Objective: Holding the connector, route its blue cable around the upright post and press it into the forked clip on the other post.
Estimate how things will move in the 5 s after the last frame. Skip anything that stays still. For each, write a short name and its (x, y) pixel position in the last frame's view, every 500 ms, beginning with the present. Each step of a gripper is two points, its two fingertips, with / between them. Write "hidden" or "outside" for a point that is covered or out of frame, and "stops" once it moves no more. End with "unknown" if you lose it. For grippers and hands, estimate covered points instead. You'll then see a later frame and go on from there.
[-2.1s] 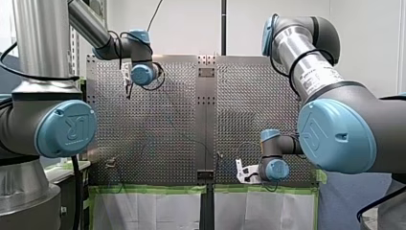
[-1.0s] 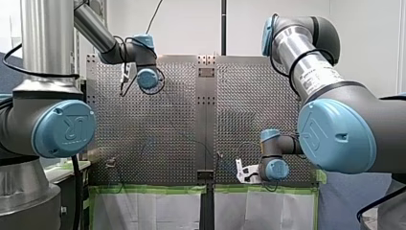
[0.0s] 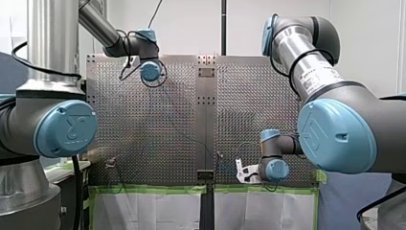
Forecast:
thin blue cable with connector: (180, 130) (184, 117) (183, 112) (183, 107) (183, 115) (183, 119) (182, 124) (181, 130) (180, 134) stops
left gripper: (148, 75)/(151, 76) (148, 67)/(152, 68) (148, 65)/(151, 65) (147, 61)/(150, 62) (149, 65)/(152, 65) (149, 68)/(152, 69) (151, 72)/(155, 73) (153, 76)/(158, 77) (155, 80)/(161, 81) (156, 81)/(162, 82) (158, 82)/(163, 84)

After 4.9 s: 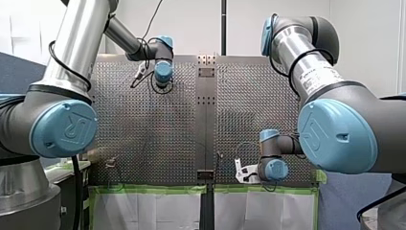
left gripper: (157, 82)/(163, 84) (158, 83)/(163, 86) (158, 84)/(162, 87) (157, 84)/(160, 87) (156, 81)/(159, 84) (149, 69)/(153, 72) (142, 55)/(146, 57) (137, 52)/(141, 54) (140, 55)/(143, 56) (141, 61)/(145, 63) (141, 65)/(145, 67)

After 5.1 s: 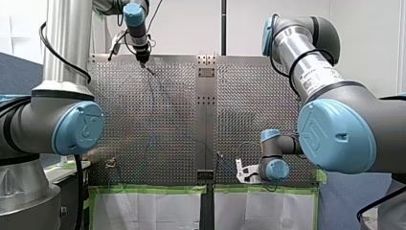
left gripper: (141, 66)/(145, 67) (139, 68)/(143, 69) (139, 68)/(143, 69) (143, 68)/(148, 69) (148, 68)/(152, 70) (152, 71)/(155, 72) (155, 76)/(158, 77) (155, 81)/(158, 82) (154, 82)/(157, 83) stops

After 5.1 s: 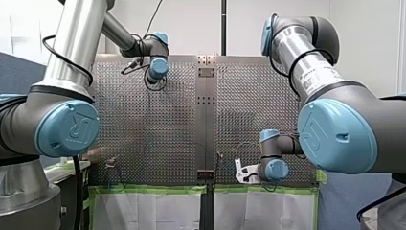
left gripper: (154, 85)/(156, 86) (155, 88)/(158, 90) (156, 91)/(159, 93) (158, 97)/(161, 99) (161, 107)/(164, 109) (165, 117)/(167, 119) (170, 127)/(173, 129) (176, 135)/(178, 137) (178, 140)/(181, 142) (180, 141)/(182, 143) (184, 144)/(187, 145)

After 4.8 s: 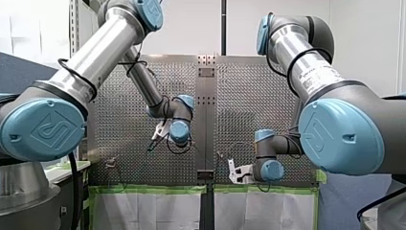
left gripper: (181, 142)/(184, 144) (188, 146)/(190, 147) (191, 147)/(193, 148) (194, 149)/(196, 150) (196, 151)/(198, 152) (198, 152)/(201, 154) (201, 154)/(204, 156) (202, 156)/(204, 157) (203, 159)/(205, 160) (204, 161)/(207, 163) (205, 162)/(207, 164)

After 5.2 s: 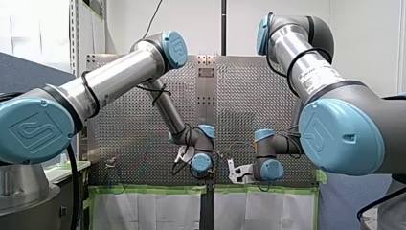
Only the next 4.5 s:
right gripper: (255, 159)/(255, 164) (257, 156)/(257, 161) (259, 149)/(259, 154) (261, 145)/(261, 151) (262, 143)/(262, 148) (264, 141)/(264, 146) (268, 141)/(268, 146) stops

